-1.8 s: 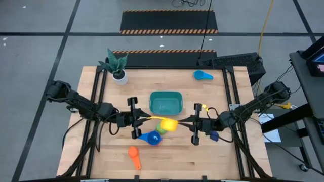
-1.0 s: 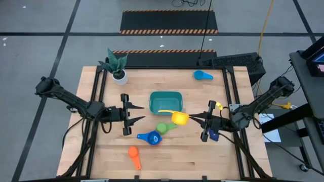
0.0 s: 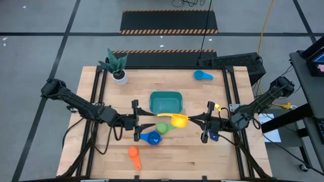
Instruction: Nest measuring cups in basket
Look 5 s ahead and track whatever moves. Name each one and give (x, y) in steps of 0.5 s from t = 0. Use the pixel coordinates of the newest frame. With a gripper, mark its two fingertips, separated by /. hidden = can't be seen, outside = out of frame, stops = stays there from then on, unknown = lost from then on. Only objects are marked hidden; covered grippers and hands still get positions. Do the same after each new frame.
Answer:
yellow measuring cup: (176, 120) (176, 121) (176, 121) (176, 121) (176, 121) (176, 121) (176, 121) (173, 123) (165, 140) (150, 147) (151, 140)
robot's left gripper: (155, 116)/(156, 125) (158, 113)/(159, 121) (159, 112)/(159, 118) (158, 110)/(159, 117) (158, 110)/(159, 116) (165, 111)/(166, 117) (165, 114)/(165, 116) (163, 119)/(163, 119) (154, 135)/(154, 135) (142, 143)/(142, 143) (143, 137)/(143, 137)
robot's right gripper: (189, 118)/(189, 118) (189, 119)/(189, 119) (189, 119)/(189, 119) (189, 119)/(189, 119) (189, 119)/(189, 119) (189, 119)/(189, 119) (189, 119)/(189, 119) (189, 120)/(189, 119) (198, 127)/(198, 124) (199, 124)/(199, 121) (198, 123)/(198, 120)

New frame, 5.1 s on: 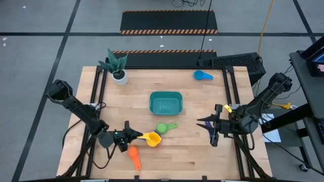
robot's left gripper: (143, 135)/(143, 136) (143, 135)/(143, 136) (143, 128)/(142, 133) (141, 128)/(140, 135) (138, 135)/(136, 142) (140, 132)/(139, 139) (143, 130)/(143, 144) (144, 132)/(144, 146) (144, 134)/(144, 147) (144, 132)/(144, 143) (144, 136)/(144, 140)

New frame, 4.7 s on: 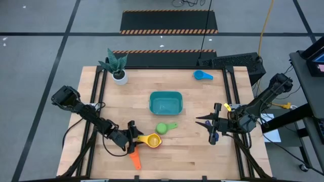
yellow measuring cup: (151, 140) (152, 138) (152, 135) (152, 135) (151, 135) (154, 131) (157, 126) (161, 116) (166, 103) (169, 99) (170, 99)
royal blue measuring cup: (151, 141) (152, 138) (152, 136) (152, 136) (151, 136) (154, 132) (157, 127) (161, 117) (166, 104) (169, 100) (170, 100)
red measuring cup: (152, 141) (152, 139) (152, 137) (152, 136) (152, 136) (154, 133) (158, 127) (162, 117) (167, 105) (170, 101) (171, 101)
robot's left gripper: (143, 135)/(143, 143) (144, 134)/(144, 139) (144, 133)/(144, 137) (144, 132)/(144, 137) (144, 130)/(144, 139) (145, 129)/(145, 134) (149, 129)/(149, 134) (155, 109)/(155, 114) (158, 99)/(158, 104) (160, 97)/(160, 102) (161, 97)/(161, 102)

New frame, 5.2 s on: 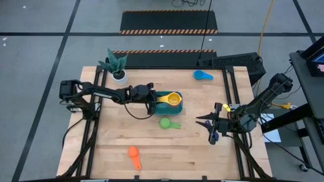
robot's left gripper: (162, 97)/(162, 102) (162, 99)/(162, 104) (160, 98)/(161, 104) (160, 93)/(161, 101) (158, 97)/(158, 104) (157, 103)/(157, 109) (157, 105)/(157, 111) (158, 113)/(157, 119) stops
robot's right gripper: (196, 121)/(197, 118) (196, 121)/(197, 118) (196, 121)/(197, 118) (196, 121)/(197, 118) (196, 121)/(197, 118) (195, 122)/(195, 119) (181, 131)/(181, 128) (180, 135)/(180, 132) (181, 130)/(179, 125) (180, 125)/(179, 121) (178, 125)/(178, 125)

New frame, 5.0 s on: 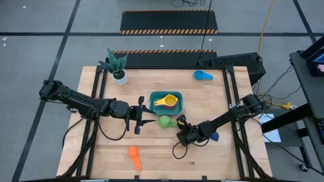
green measuring cup: (169, 122) (166, 126) (173, 117) (181, 108) (184, 103) (192, 97) (190, 98) (186, 100) (182, 103) (179, 101) (178, 101)
robot's left gripper: (157, 114)/(156, 120) (155, 114)/(154, 120) (154, 109)/(155, 115) (157, 106)/(158, 113) (162, 108)/(163, 115) (163, 112)/(164, 119) (162, 114)/(163, 121) (161, 115)/(163, 122) (175, 122)/(176, 130) (176, 111)/(177, 118) (175, 104)/(175, 109)
robot's right gripper: (178, 125)/(178, 125) (177, 127)/(177, 127) (184, 124)/(184, 124) (190, 115)/(190, 115) (191, 114)/(191, 114) (196, 111)/(196, 111) (197, 112)/(197, 112) (189, 113)/(189, 113) (188, 115)/(188, 115) (185, 113)/(185, 113) (185, 113)/(185, 113)

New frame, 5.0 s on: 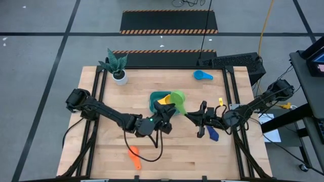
green measuring cup: (178, 101) (180, 111) (181, 121) (182, 135) (168, 161) (161, 168) (161, 167) (161, 166) (162, 164) (165, 165) (172, 164)
robot's left gripper: (175, 104)/(175, 109) (175, 102)/(175, 103) (176, 107)/(176, 108) (179, 136)/(179, 136) (163, 164)/(163, 164) (156, 169)/(156, 169) (156, 168)/(156, 168) (160, 165)/(160, 165) (160, 165)/(160, 165) (163, 164)/(162, 164) (174, 155)/(167, 159)
robot's right gripper: (185, 113)/(185, 113) (184, 114)/(184, 114) (184, 123)/(184, 119) (199, 139)/(195, 133) (194, 142)/(191, 135) (175, 157)/(173, 149) (174, 158)/(171, 150) (174, 158)/(171, 150) (173, 157)/(172, 152) (173, 154)/(173, 154) (182, 155)/(182, 155)

